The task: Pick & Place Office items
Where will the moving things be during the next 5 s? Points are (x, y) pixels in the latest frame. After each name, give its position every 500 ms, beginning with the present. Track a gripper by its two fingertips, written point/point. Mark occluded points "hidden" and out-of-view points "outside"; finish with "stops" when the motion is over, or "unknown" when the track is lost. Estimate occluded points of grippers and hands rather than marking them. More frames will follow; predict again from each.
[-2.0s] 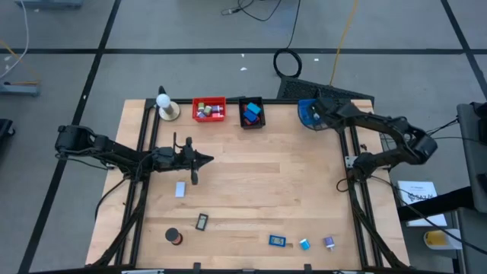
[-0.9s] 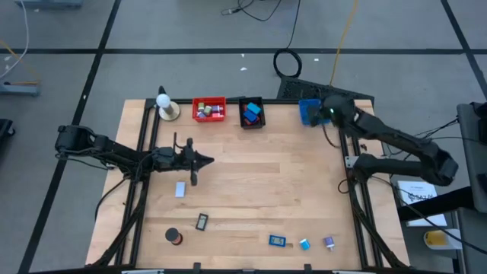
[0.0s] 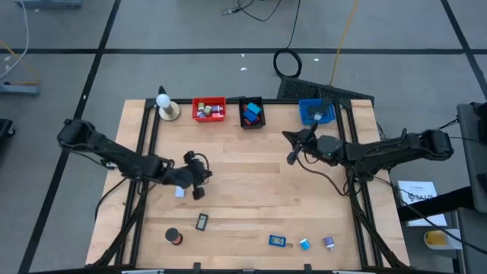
white rectangular box: (180, 190) hidden hidden hidden (180, 189) (181, 188) (189, 184) (220, 171) (243, 164) (249, 165) (249, 165)
robot's left gripper: (213, 173)/(214, 175) (197, 179)/(199, 187) (204, 188)/(206, 194) (187, 197)/(188, 199) (173, 194)/(182, 202) (171, 185)/(185, 194) (178, 188)/(183, 193) (219, 166)/(222, 173) (243, 165)/(245, 171) (239, 161)/(242, 172) (228, 167)/(229, 170)
robot's right gripper: (283, 132)/(283, 131) (282, 131)/(283, 131) (279, 135)/(279, 135) (274, 143)/(275, 143) (272, 149)/(272, 148) stops

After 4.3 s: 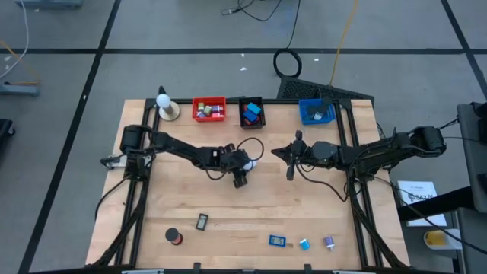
white rectangular box: (249, 165) (249, 165) (249, 165) (249, 165) (248, 159) (247, 152) (247, 145) (255, 110) stops
robot's left gripper: (243, 162)/(246, 171) (233, 163)/(235, 172) (221, 166)/(221, 167) stops
robot's right gripper: (272, 150)/(272, 150) (273, 154)/(273, 154) (265, 157)/(266, 155) (252, 166)/(252, 156) (249, 170)/(247, 158) (249, 166)/(248, 159) (251, 149)/(252, 142) (255, 112)/(259, 108) (252, 112)/(257, 107) (252, 113)/(257, 108) (266, 144)/(266, 143)

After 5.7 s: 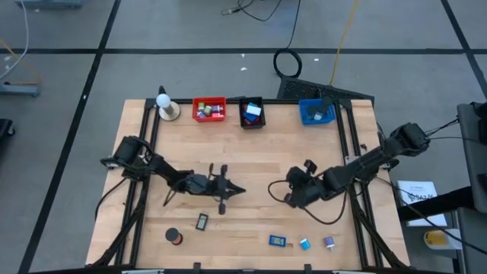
small light blue stamp: (304, 244) hidden hidden hidden hidden hidden hidden hidden hidden (246, 171) (241, 155)
robot's left gripper: (245, 190)/(245, 190) (245, 192)/(245, 193) (244, 192)/(244, 193) (244, 192)/(244, 193) (244, 192)/(244, 193) (244, 192)/(244, 193) (244, 192)/(244, 193) (241, 190)/(241, 191) (217, 171)/(218, 173) stops
robot's right gripper: (286, 180)/(286, 180) (296, 194)/(296, 194) (296, 213)/(297, 211) (296, 222)/(302, 215) (298, 236)/(306, 225) (297, 241)/(305, 230) (301, 246)/(310, 236) (303, 246)/(308, 240) (278, 213)/(280, 207) (243, 176)/(245, 170) (241, 161)/(244, 156)

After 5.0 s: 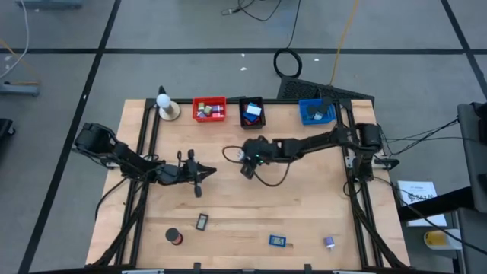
small light blue stamp: (241, 155) (236, 162) (233, 163) hidden hidden hidden hidden hidden hidden hidden hidden
robot's left gripper: (217, 170)/(217, 171) (216, 170)/(217, 171) (216, 170)/(216, 172) (229, 169)/(230, 171) (233, 156)/(244, 167) (223, 155)/(232, 163) (224, 158)/(229, 164) (200, 122)/(207, 127) (202, 106)/(208, 109) (207, 109)/(213, 112) (206, 109)/(215, 113)
robot's right gripper: (241, 161)/(244, 156) (237, 165)/(240, 159) (240, 168)/(242, 159) (263, 153)/(264, 153) (269, 151)/(269, 151) stops

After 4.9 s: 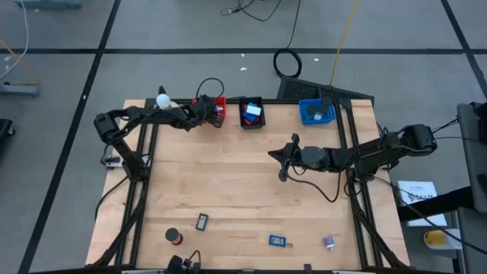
robot's left gripper: (206, 109)/(215, 113) (207, 107)/(214, 112) (226, 133)/(226, 133) (237, 150)/(238, 151) (235, 172)/(235, 173) (216, 188)/(216, 192) (207, 194)/(210, 207) (201, 200)/(207, 214) (196, 207)/(205, 221) (199, 209)/(206, 221) (205, 203)/(208, 210)

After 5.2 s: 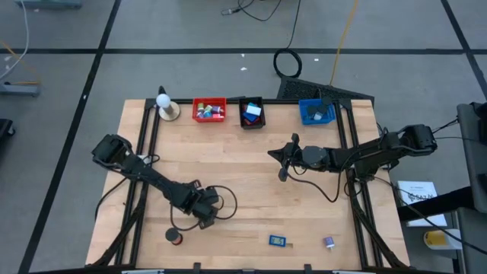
robot's left gripper: (206, 200)/(209, 209) (204, 199)/(208, 212) (202, 202)/(204, 211) (210, 181)/(213, 188) (231, 120)/(235, 126) (251, 105)/(255, 111) (253, 112)/(256, 118) (251, 106)/(255, 116) (239, 131)/(239, 132) (225, 143)/(225, 144) (215, 146)/(215, 147)

